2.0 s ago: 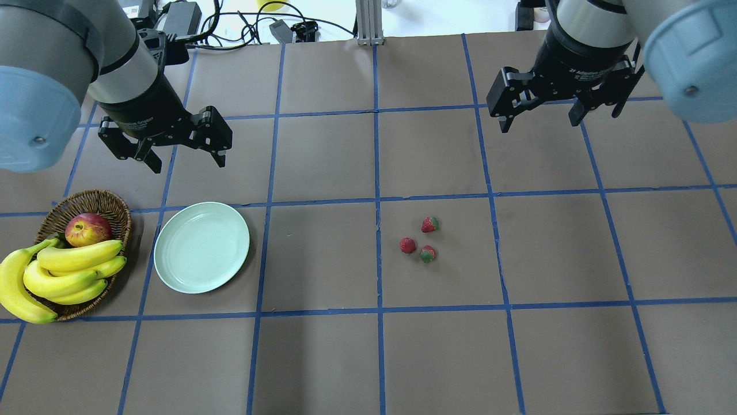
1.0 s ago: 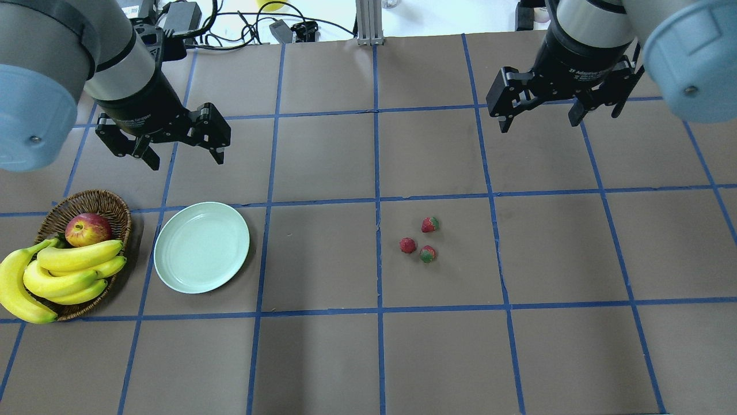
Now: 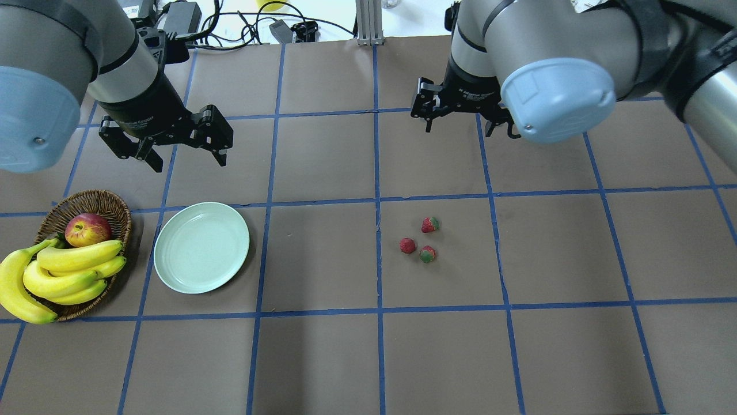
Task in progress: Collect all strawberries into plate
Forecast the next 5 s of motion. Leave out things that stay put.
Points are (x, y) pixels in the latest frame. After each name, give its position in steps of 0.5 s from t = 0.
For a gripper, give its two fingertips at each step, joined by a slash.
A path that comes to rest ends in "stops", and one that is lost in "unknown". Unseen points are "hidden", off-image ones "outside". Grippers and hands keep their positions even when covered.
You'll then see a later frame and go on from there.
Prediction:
red strawberry: (408, 246) (408, 246) (408, 246) (408, 246) (408, 246) (407, 245) (402, 242) (394, 230) (359, 223) (334, 225) (322, 226)
robot's right gripper: (433, 127)/(488, 131) (401, 173)/(447, 182) (391, 209)/(433, 217) (391, 225)/(431, 232) (391, 232)/(427, 239) (392, 239)/(423, 245) (399, 242)/(415, 245) (392, 227)/(407, 230) (351, 221)/(365, 225) (324, 222)/(337, 226) (317, 221)/(341, 229)

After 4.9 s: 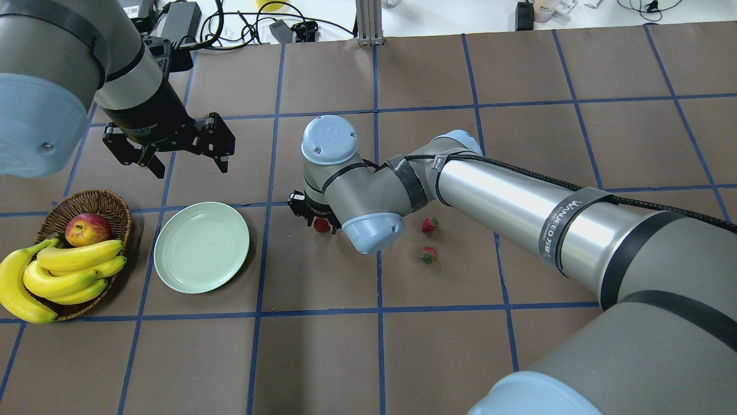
red strawberry with green leaves: (430, 225) (430, 225) (430, 225) (430, 225) (430, 225) (425, 219) (389, 225) (363, 228) stops
robot's right gripper: (319, 222)/(336, 228) (327, 207)/(366, 218) (388, 192)/(430, 199) (413, 218)/(452, 223) (420, 225)/(449, 229) (424, 220)/(439, 223) (383, 225)/(397, 230) (358, 227)/(372, 232) (356, 220)/(383, 228) (392, 216)/(434, 224) (416, 240)/(456, 247)

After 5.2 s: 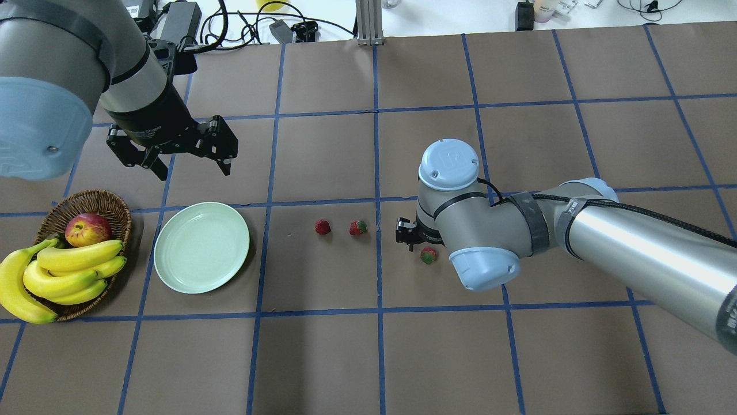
red strawberry with green leaves: (428, 254) (428, 254) (395, 240) (353, 239) (336, 239) stops
robot's left gripper: (169, 176)/(226, 171) (169, 176)/(226, 170) (169, 176)/(226, 171) (168, 176)/(226, 171) (168, 176)/(226, 171) (168, 176)/(226, 171) (169, 174)/(227, 168) (190, 174)/(245, 167) (188, 176)/(244, 169) (197, 180)/(250, 173) (237, 203)/(282, 189)
robot's right gripper: (417, 245)/(454, 252) (425, 248)/(443, 251) (402, 235)/(415, 238) (351, 231)/(364, 235) (333, 231)/(346, 235) (327, 226)/(355, 234) (356, 190)/(399, 199) (449, 120)/(504, 125) (494, 82)/(557, 82) stops

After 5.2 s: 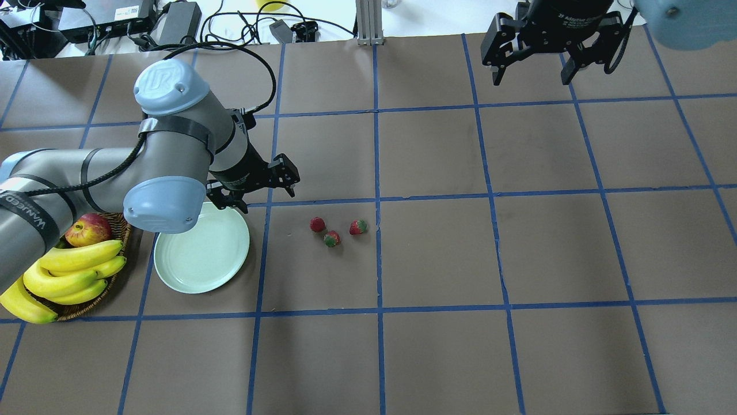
red strawberry: (318, 225) (318, 225) (318, 225) (317, 225) (316, 225) (283, 220) (236, 212) (206, 213) (199, 228) (182, 243) (175, 246)
robot's left gripper: (247, 209)/(290, 193) (277, 215)/(315, 197) (290, 222)/(327, 206) (296, 230)/(329, 215) (305, 230)/(324, 222) (296, 217)/(309, 212) (239, 202)/(254, 199) (193, 221)/(209, 218) (187, 234)/(203, 232) (181, 232)/(217, 227) (229, 227)/(273, 211)

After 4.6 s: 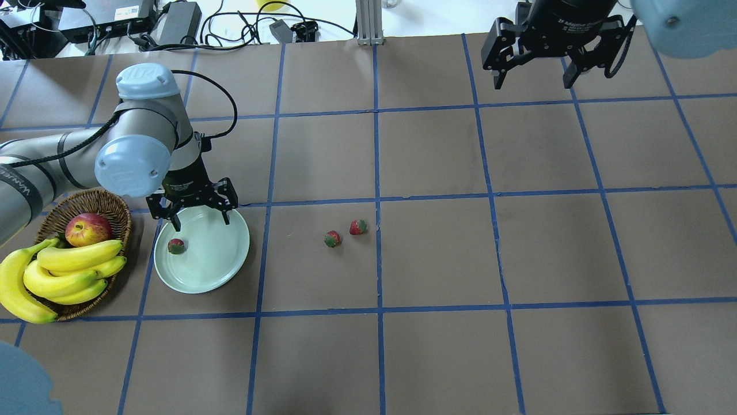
red strawberry with green leaves: (333, 239) (333, 239) (333, 239) (332, 239) (330, 238) (327, 238) (294, 214) (225, 209) (206, 215) (200, 221) (203, 216)
robot's left gripper: (183, 230)/(223, 224) (242, 227)/(284, 210) (290, 233)/(329, 210) (300, 248)/(337, 227) (309, 252)/(343, 232) (320, 248)/(337, 239) (294, 219)/(308, 214) (219, 214)/(236, 211) (182, 230)/(199, 227) (176, 232)/(206, 227) (215, 199)/(258, 180)

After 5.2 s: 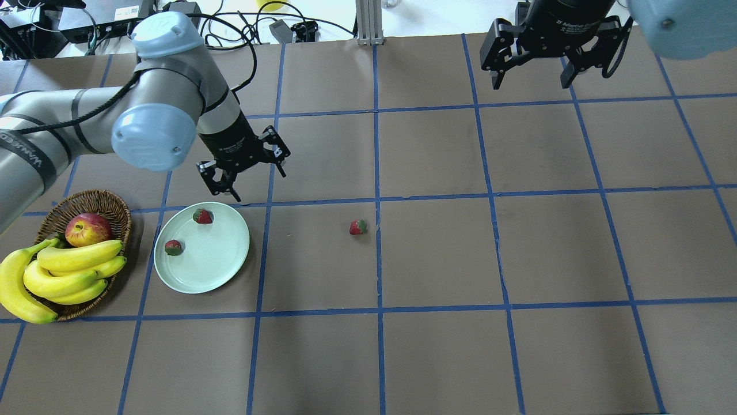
red strawberry with green leaves: (358, 227) (358, 227) (358, 227) (345, 222) (332, 216) (311, 212) (233, 221) (210, 234) (188, 233) stops
robot's left gripper: (242, 198)/(282, 174) (320, 197)/(347, 163) (341, 219)/(364, 187) (346, 231)/(364, 207) (343, 224)/(352, 215) (302, 209)/(314, 203) (228, 217)/(242, 215) (196, 238)/(212, 237) (173, 209)/(221, 203) (180, 167)/(230, 156) (154, 142)/(211, 132)

